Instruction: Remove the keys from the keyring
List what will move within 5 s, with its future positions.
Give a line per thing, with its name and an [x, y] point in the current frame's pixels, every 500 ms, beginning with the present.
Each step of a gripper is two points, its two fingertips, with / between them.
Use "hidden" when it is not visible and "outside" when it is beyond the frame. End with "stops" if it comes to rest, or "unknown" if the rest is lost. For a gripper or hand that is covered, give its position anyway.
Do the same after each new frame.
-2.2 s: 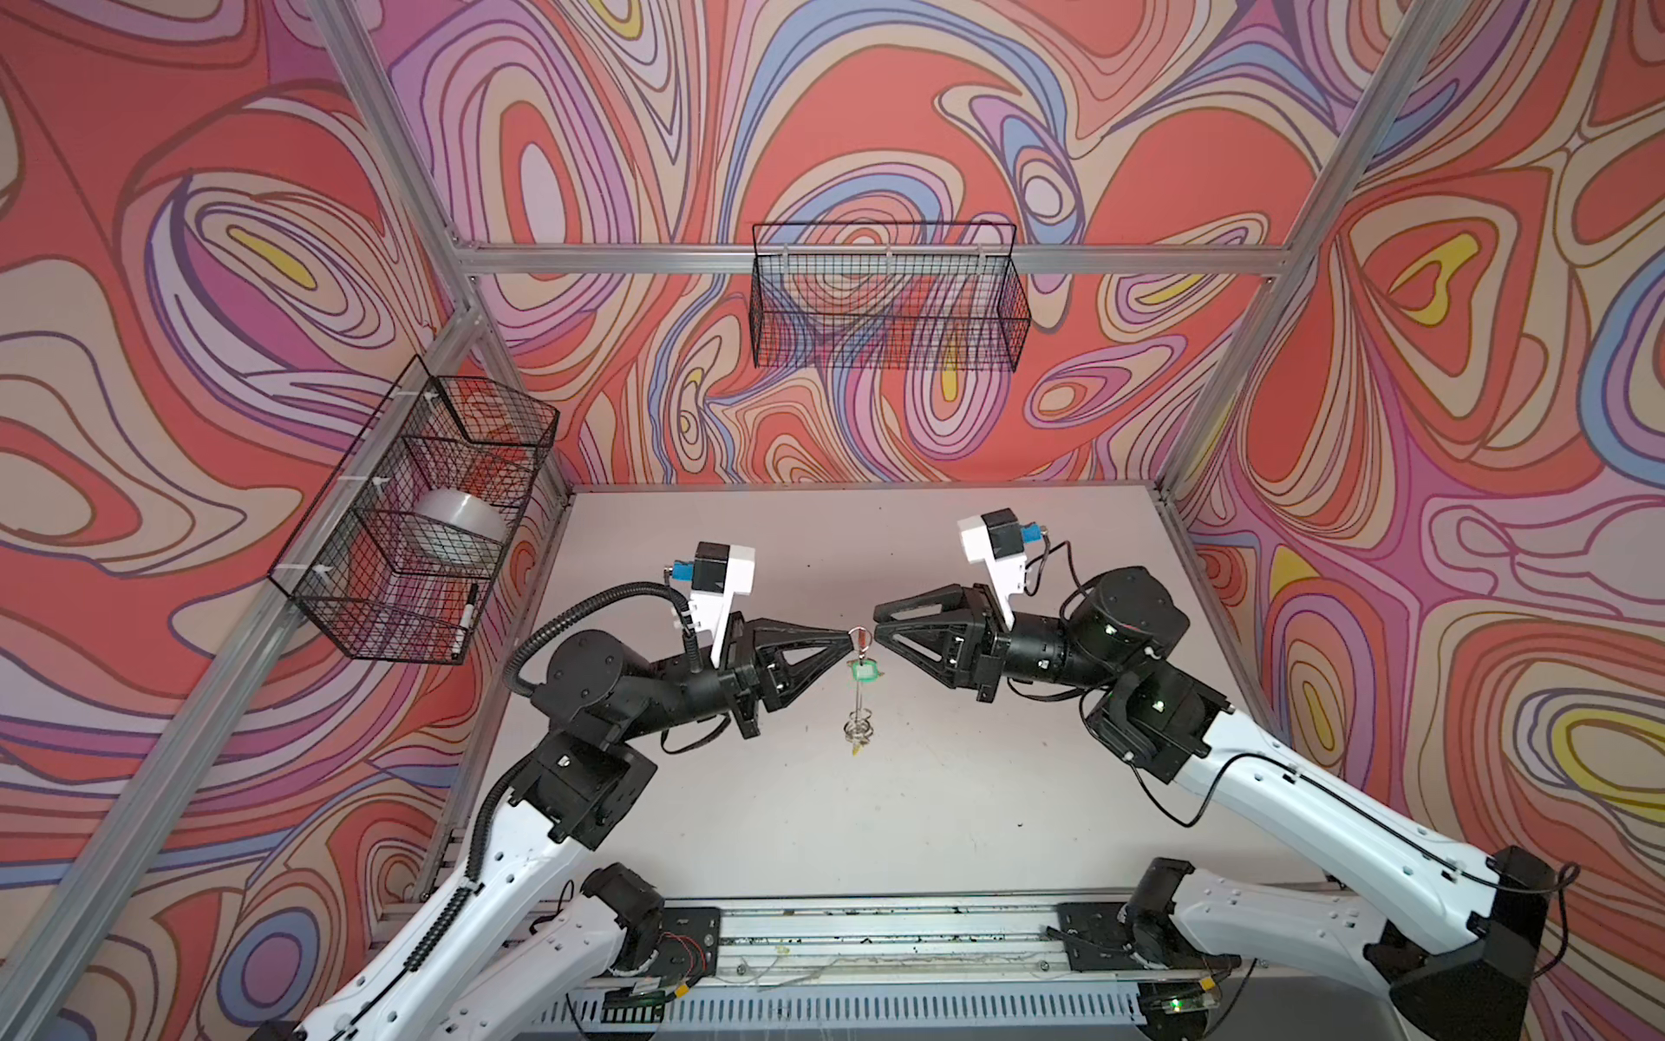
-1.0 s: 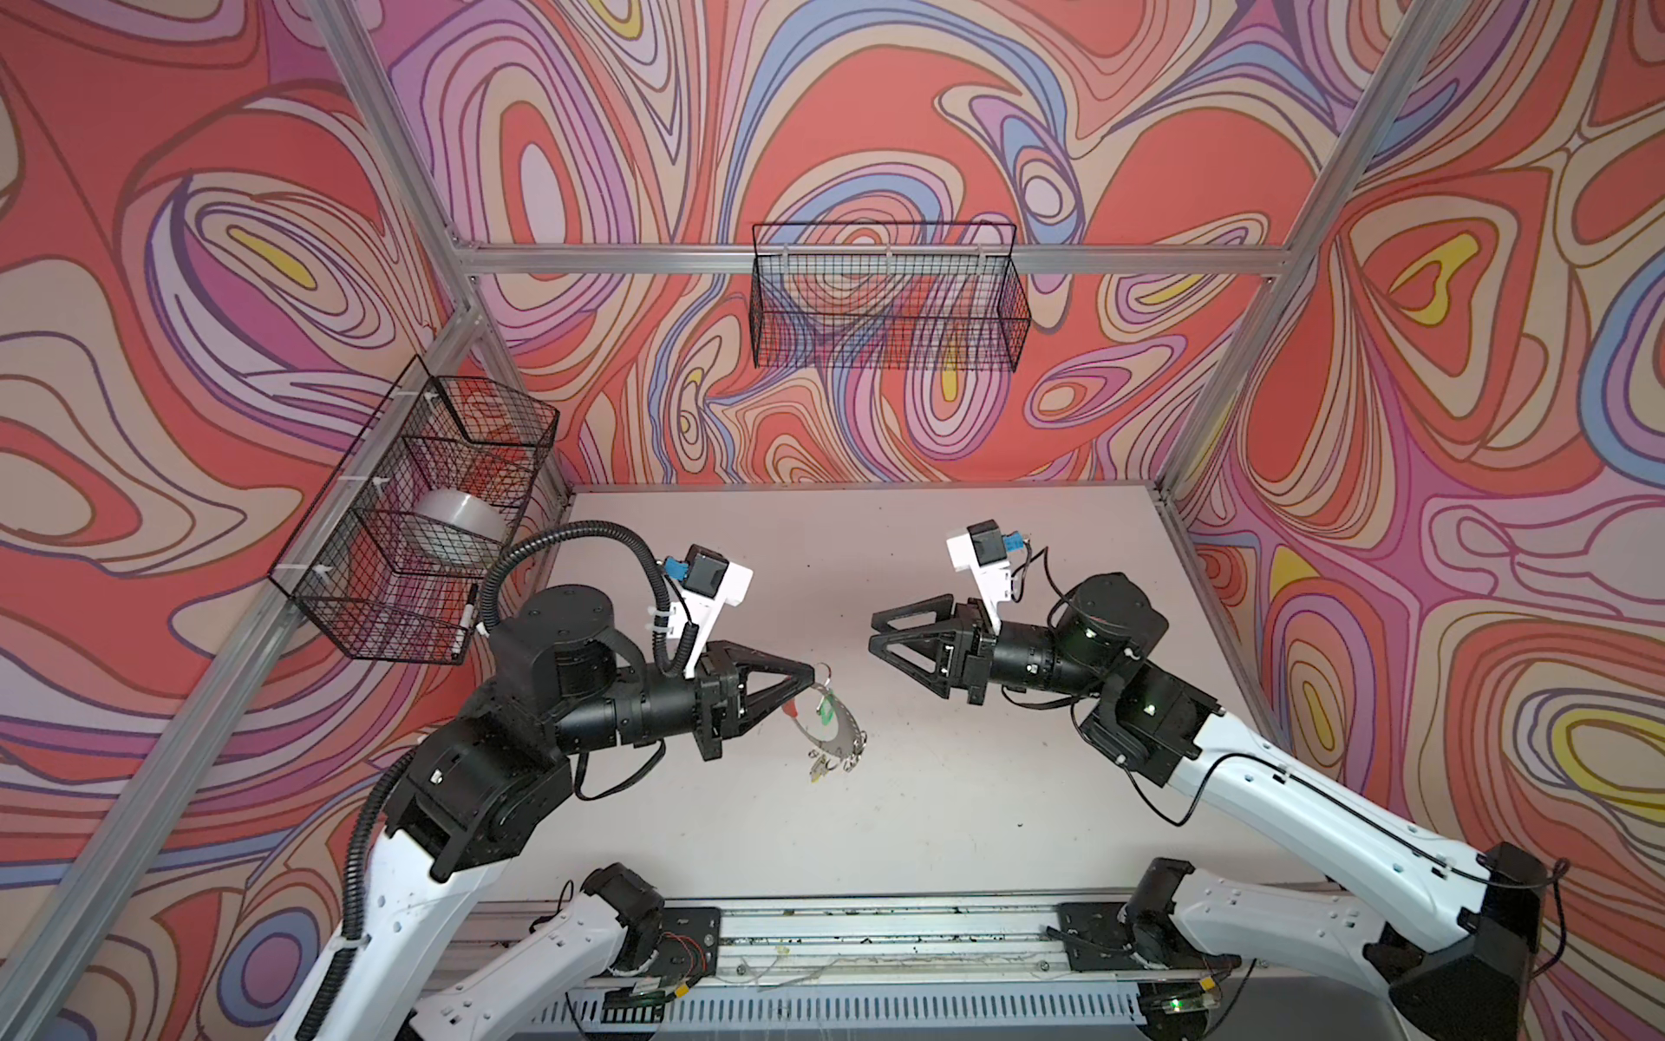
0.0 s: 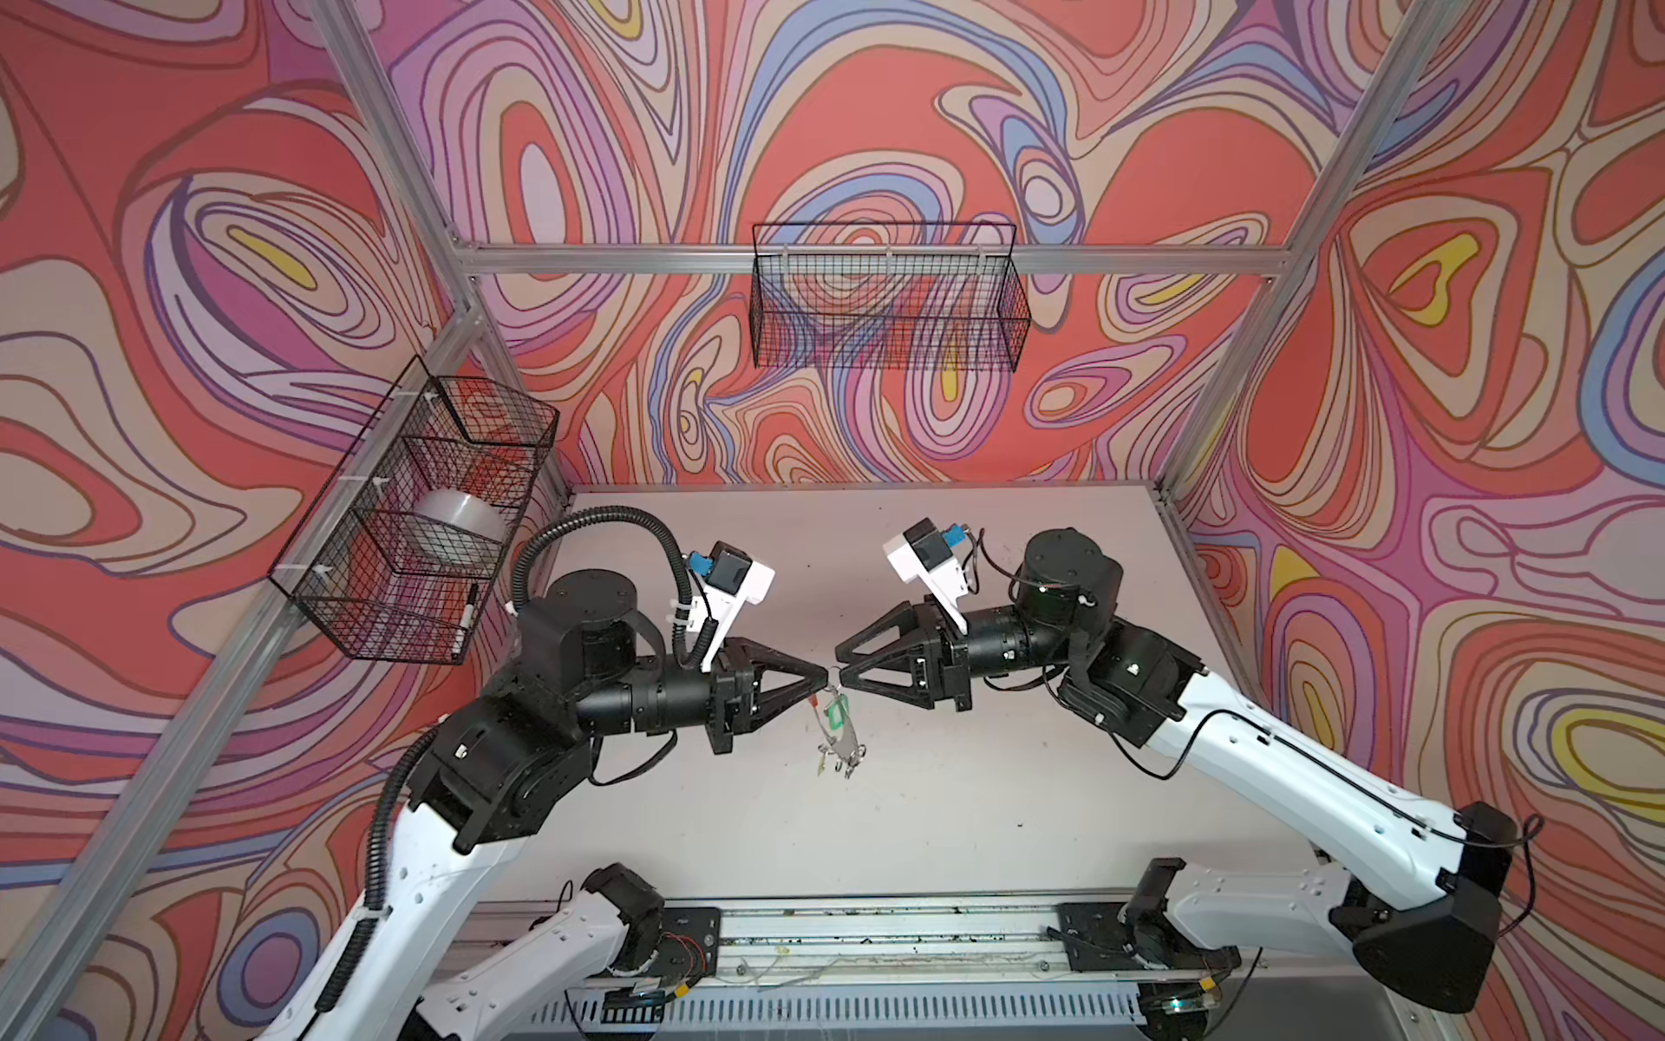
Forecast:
metal keyring holder with small rings: [835, 729] [837, 727] [836, 725] [832, 723] [845, 708] stops
key with green tag: [835, 710] [835, 709] [835, 708] [835, 708] [848, 682] [852, 682] [854, 681] [848, 677] [848, 670] [848, 681] [859, 687]
robot's left gripper: [823, 677]/[824, 678] [824, 676]/[825, 677] [824, 676]/[825, 676] [803, 654]/[820, 670] [811, 642]/[823, 654] [822, 634]/[831, 646] [835, 640]/[840, 649] [841, 642]/[844, 648] [843, 639]/[843, 640] [841, 651]/[841, 652] [847, 657]/[847, 659]
robot's right gripper: [841, 676]/[838, 657] [837, 679]/[834, 663] [834, 678]/[833, 674] [834, 676]/[834, 675] [843, 655]/[843, 655] [851, 654]/[851, 653] [851, 646]/[851, 646] [848, 641]/[848, 641] [847, 634]/[847, 634] [898, 655]/[903, 604] [869, 676]/[887, 641]

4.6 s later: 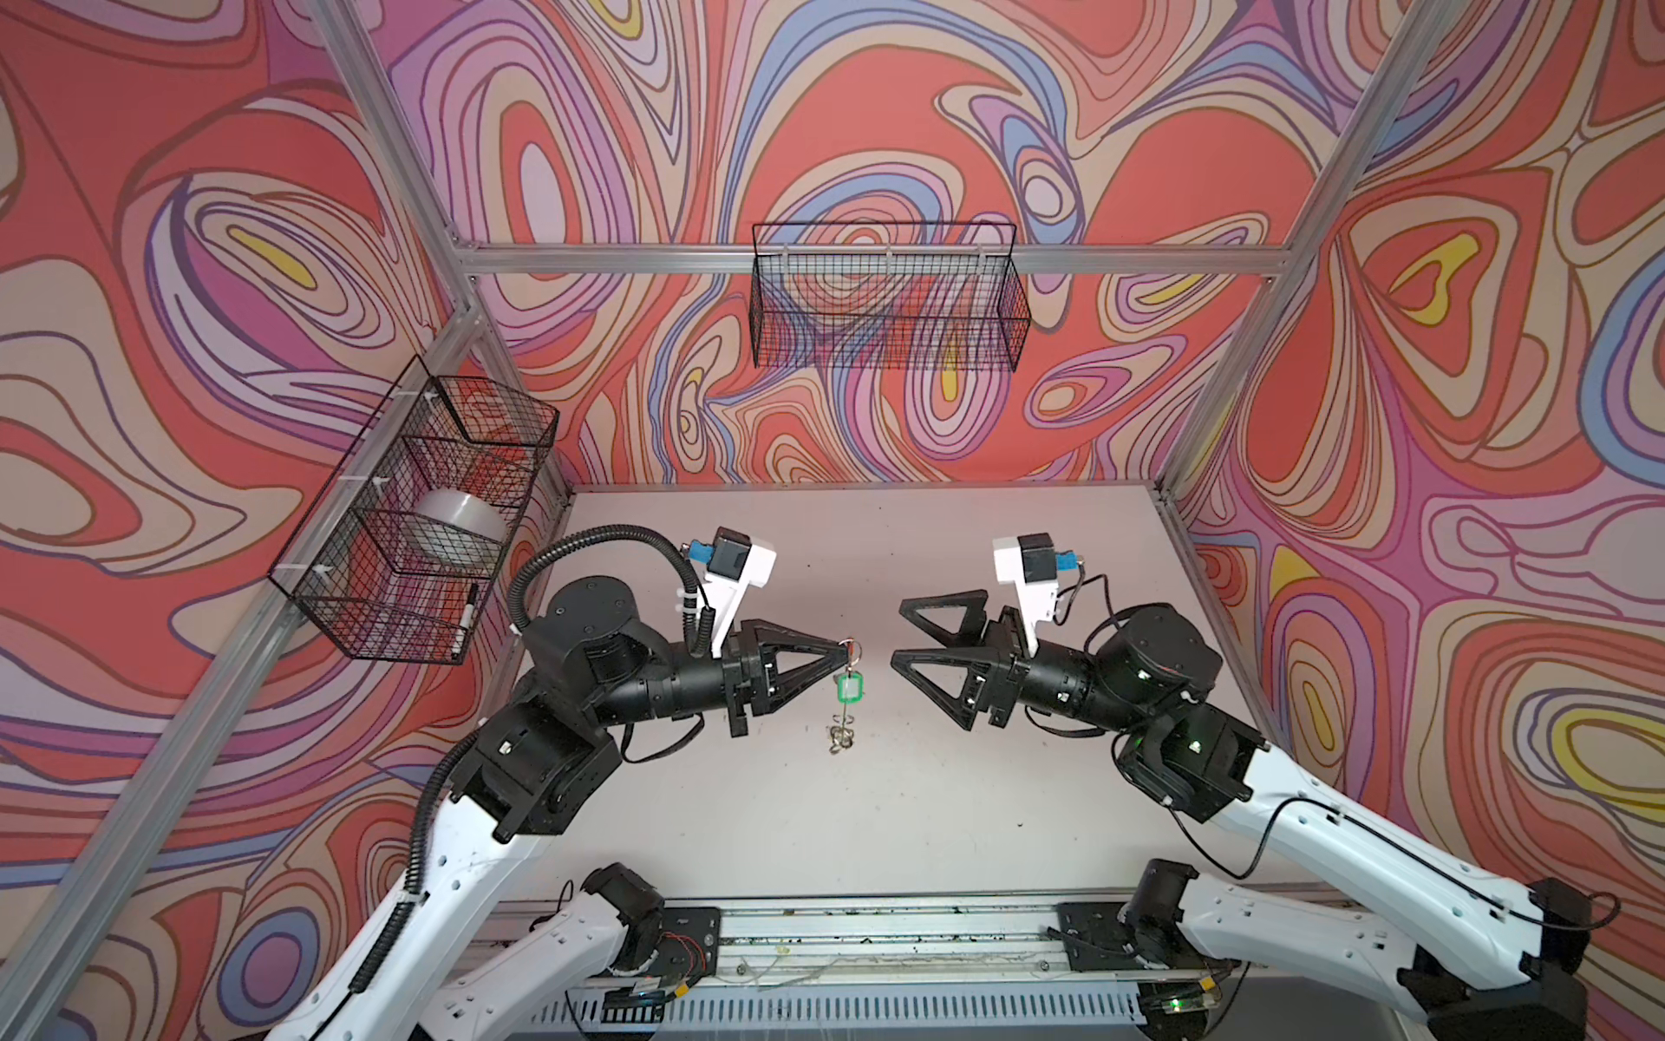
robot's right gripper: [892, 657]/[900, 610] [876, 678]/[896, 640] [869, 702]/[880, 667] [856, 696]/[861, 663] [850, 695]/[851, 677] [847, 689]/[848, 678] [848, 678]/[849, 678] [851, 687]/[851, 687] [853, 682]/[853, 682] stops

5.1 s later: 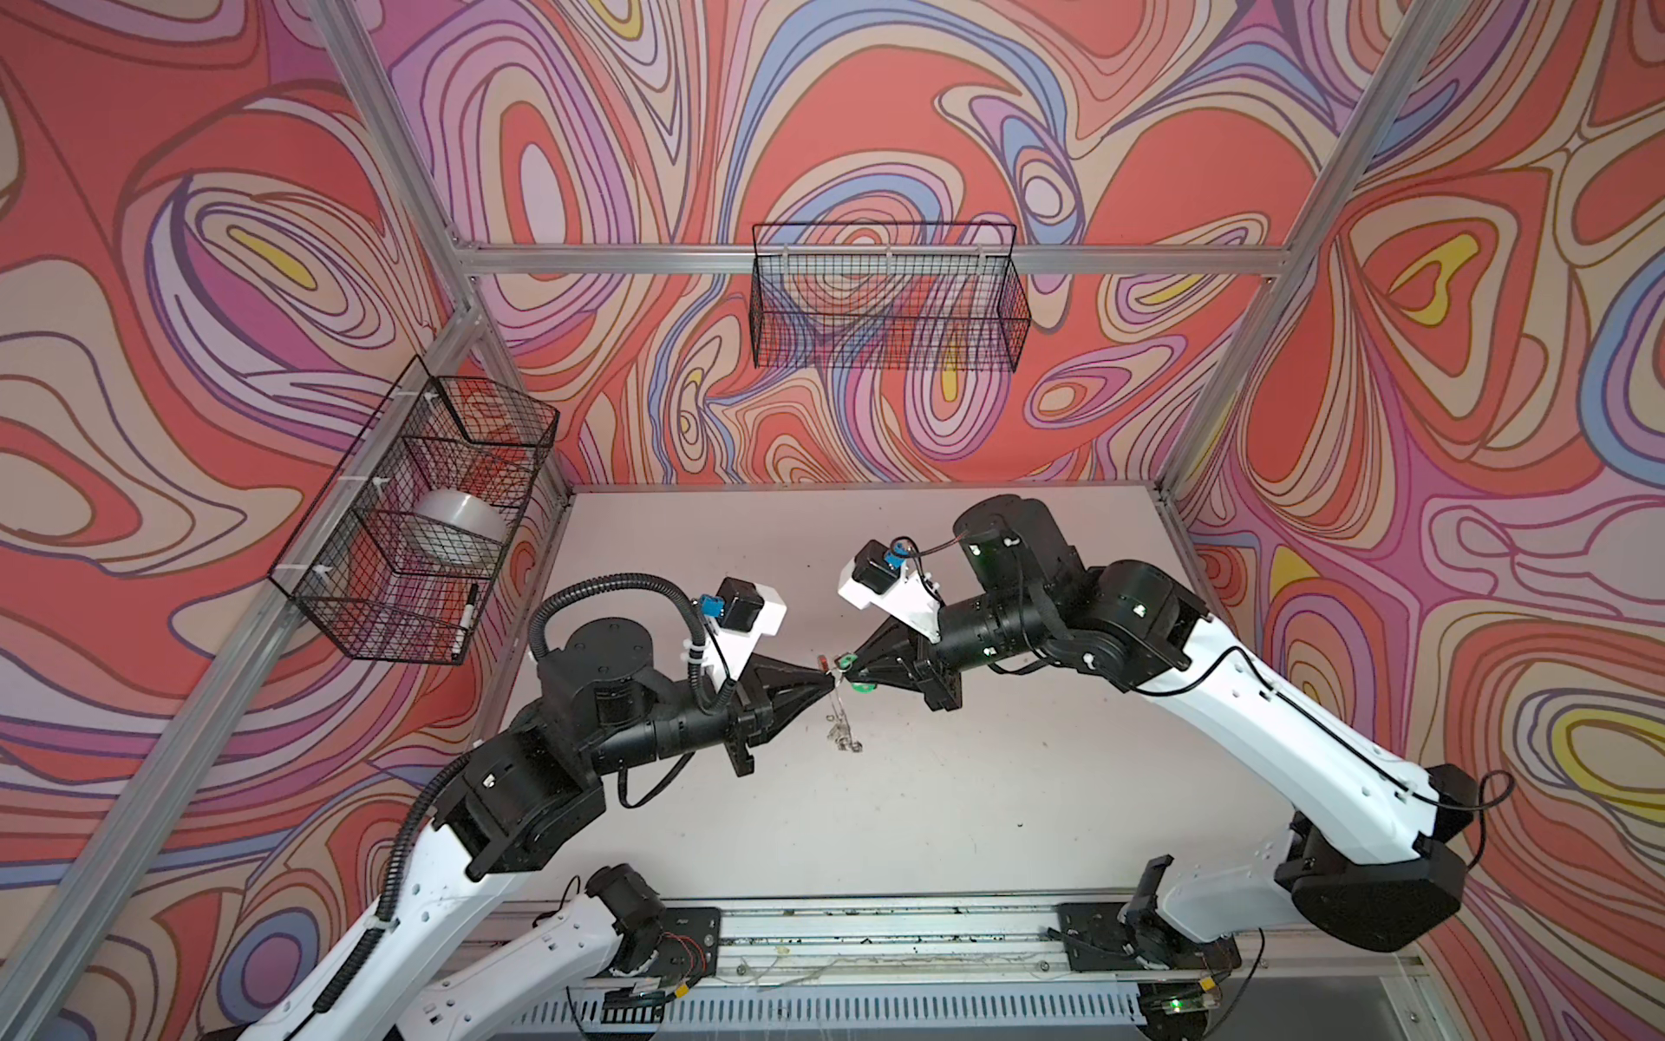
robot's right gripper: [848, 671]/[848, 671] [848, 672]/[848, 672] [842, 685]/[842, 684] [840, 681]/[840, 681] [841, 678]/[841, 677] [838, 676]/[838, 676] [848, 680]/[856, 645] [855, 653]/[858, 615] [838, 666]/[838, 645] [838, 665]/[837, 656] [841, 666]/[841, 666]

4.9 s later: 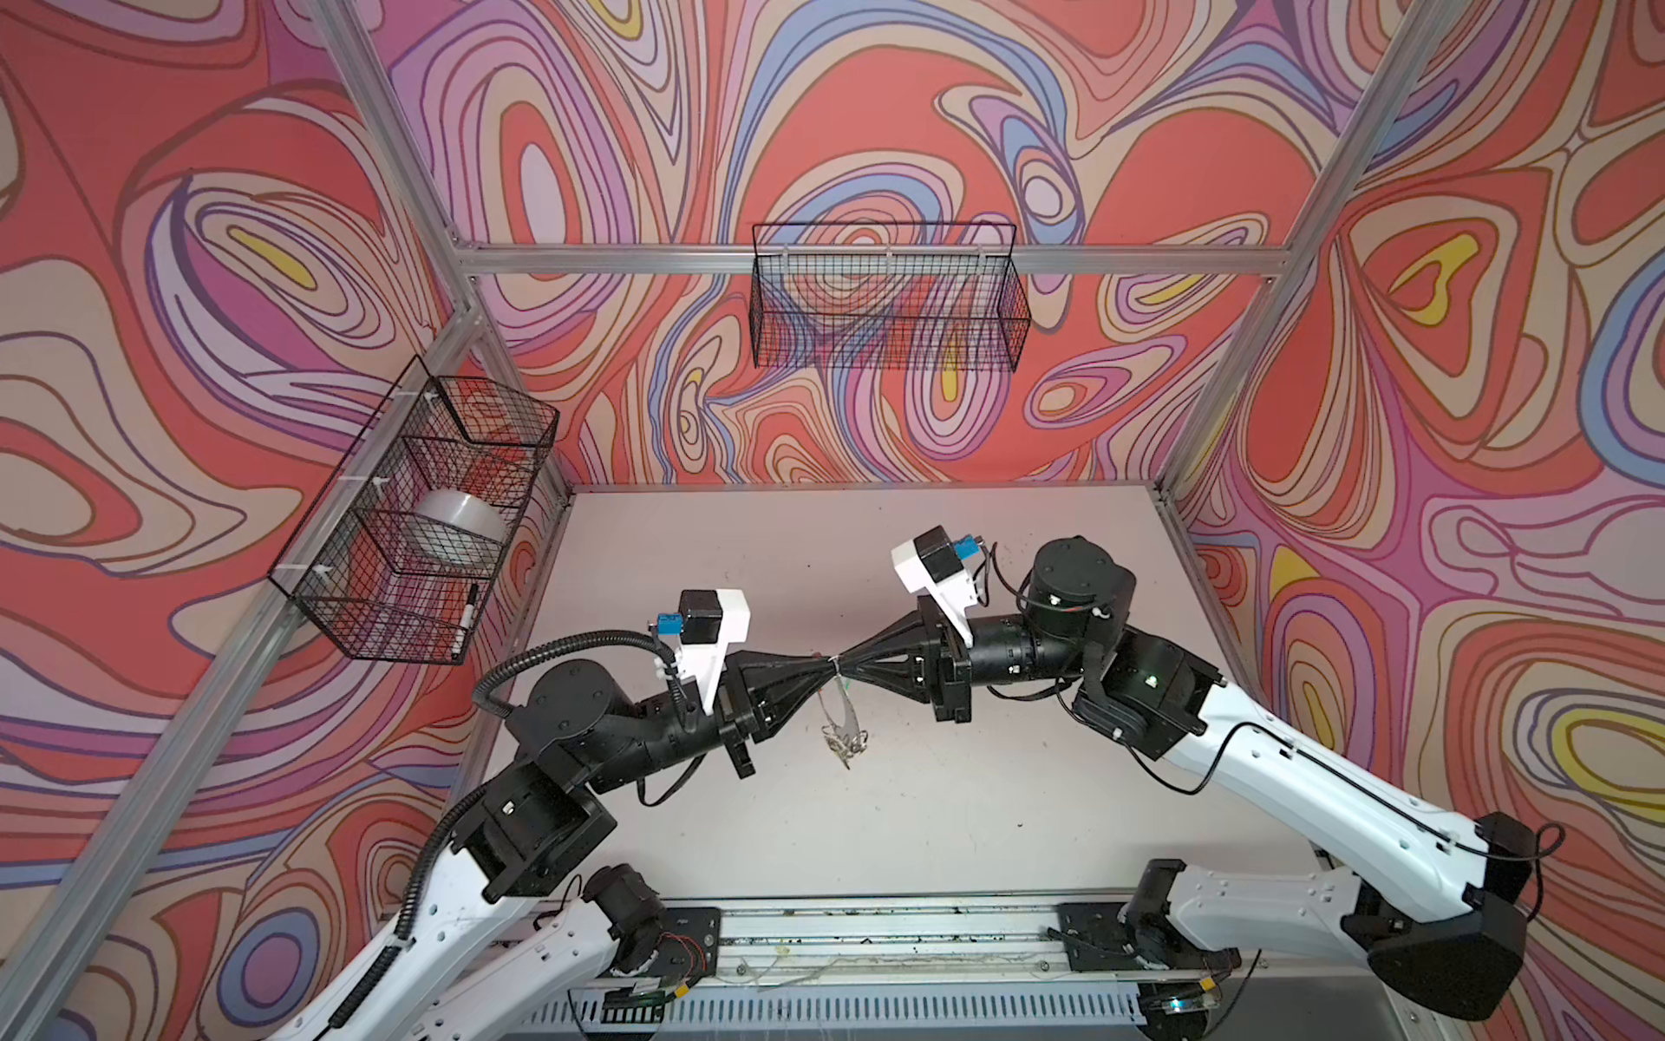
robot's left gripper: [832, 665]/[833, 666] [841, 655]/[854, 683] [857, 679]/[862, 694] [857, 679]/[861, 688] [859, 680]/[860, 681] [848, 673]/[848, 674] [851, 665]/[851, 667] [852, 673]/[852, 675] [850, 670]/[850, 672] [846, 666]/[846, 667] [840, 658]/[841, 660]
robot's right gripper: [841, 665]/[841, 665] [862, 667]/[862, 667] [868, 680]/[869, 680] [867, 680]/[867, 680] [863, 675]/[863, 675] [864, 671]/[870, 641] [870, 680]/[874, 641] [867, 687]/[865, 657] [861, 698]/[858, 666] [855, 680]/[855, 679] [842, 691]/[841, 691]

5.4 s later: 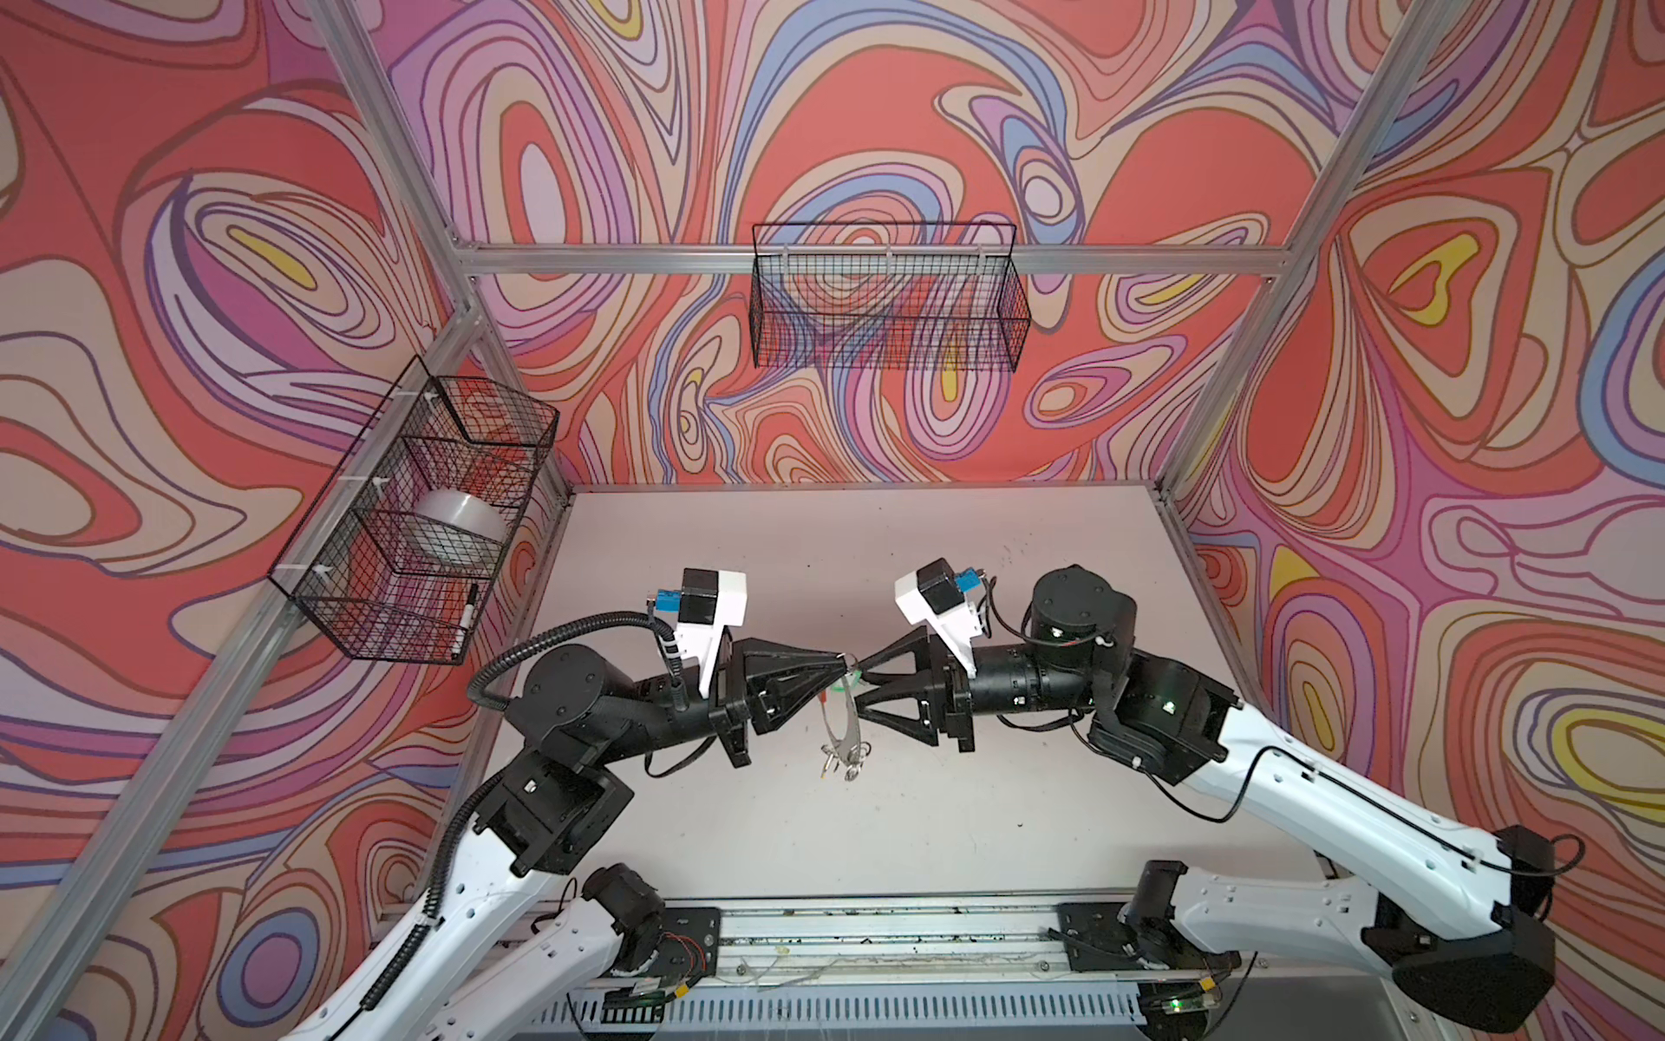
key with green tag: [853, 684] [850, 692] [848, 689] [856, 692] [869, 699] [871, 709] [871, 716] [866, 713] [858, 704] [860, 690] [869, 679]
robot's left gripper: [842, 663]/[842, 665] [841, 672]/[842, 674] [838, 668]/[839, 670] [836, 657]/[842, 688] [843, 683]/[849, 709] [841, 683]/[849, 708] [850, 697]/[853, 707] [854, 696]/[855, 698] [846, 695]/[846, 696] [847, 677]/[847, 679] [851, 680]/[851, 682]
robot's right gripper: [849, 706]/[852, 676] [854, 673]/[855, 640] [845, 674]/[845, 666] [854, 678]/[854, 678] [861, 688]/[861, 688] [872, 702]/[872, 702] [867, 698]/[867, 698] [861, 697]/[861, 697] [857, 699]/[859, 671] stops

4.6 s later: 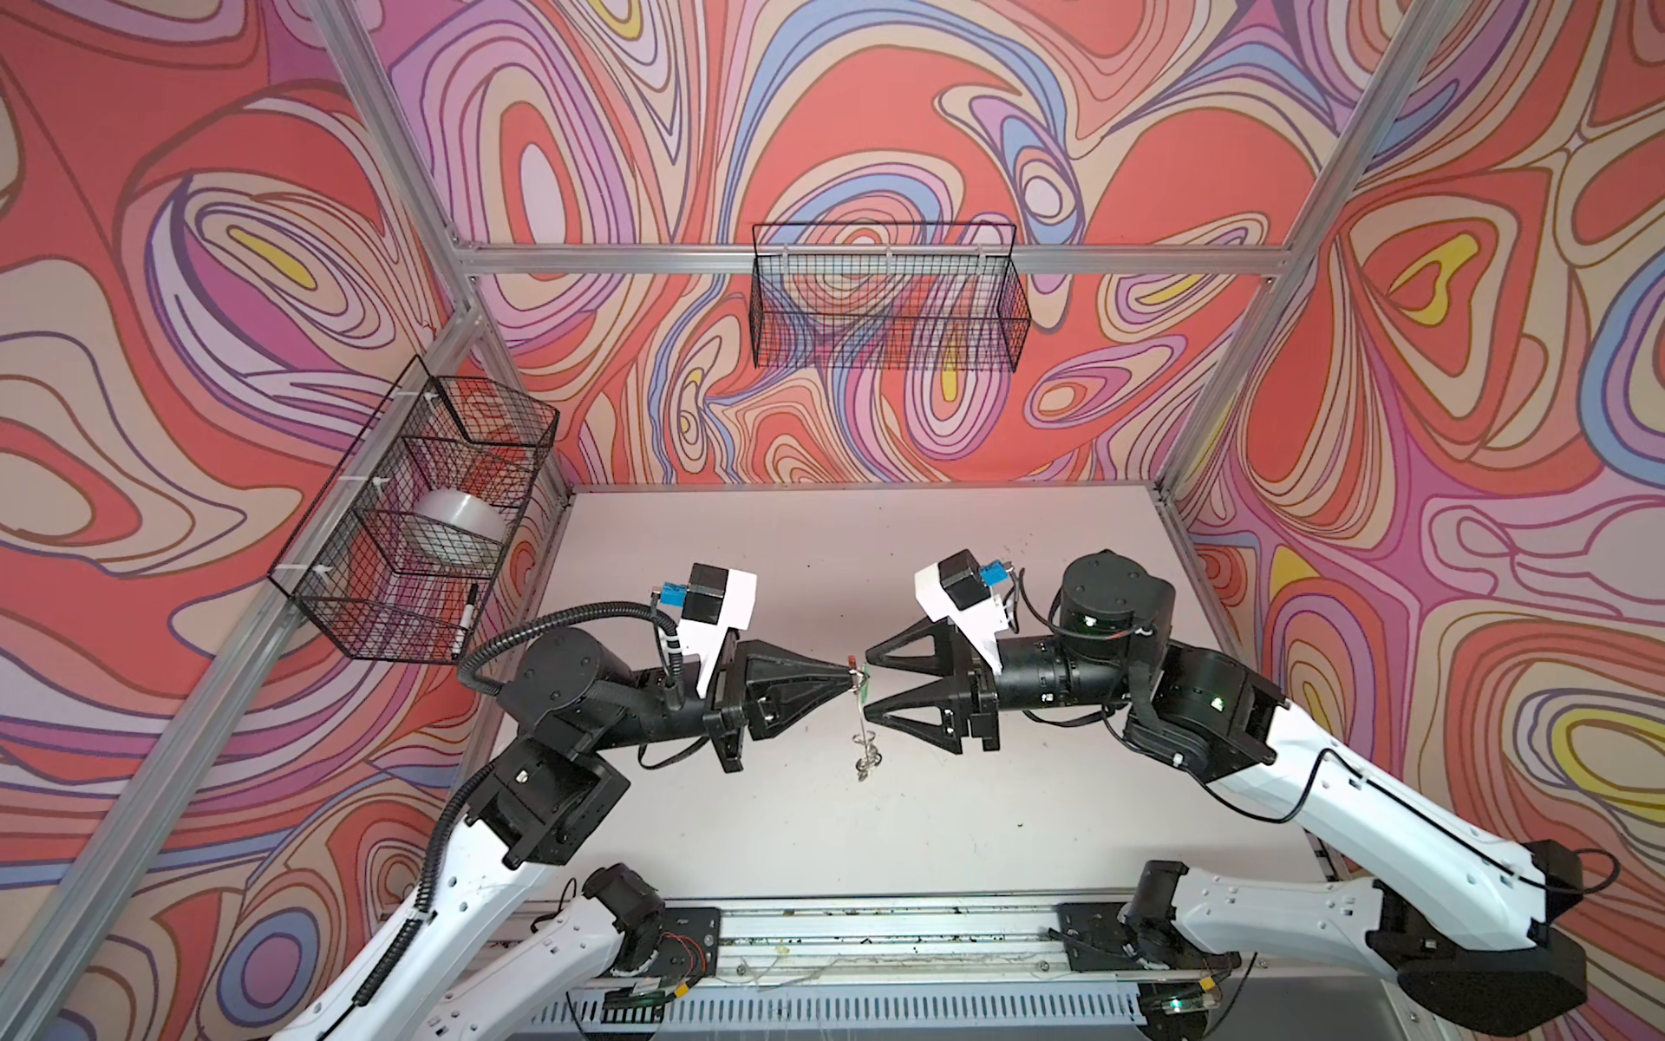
key with green tag: [861, 687] [871, 677] [866, 669] [851, 684] [840, 692] [843, 695] [845, 697] [840, 696] [841, 697] [871, 710] [872, 720]
robot's left gripper: [848, 677]/[848, 679] [850, 679]/[851, 681] [845, 671]/[846, 673] [840, 659]/[840, 661] [839, 654]/[839, 655] [839, 663]/[840, 665] [839, 669]/[840, 671] [838, 666]/[838, 668] [838, 660]/[841, 675] [842, 682]/[847, 709] [849, 697]/[853, 715]
robot's right gripper: [865, 711]/[867, 661] [858, 695]/[858, 668] [858, 684]/[858, 682] [849, 689]/[849, 688] [837, 699]/[837, 696] [880, 687]/[884, 643] [850, 673]/[851, 650] [845, 674]/[845, 667] [847, 680]/[847, 679] [871, 689]/[871, 688] [867, 700]/[867, 700]

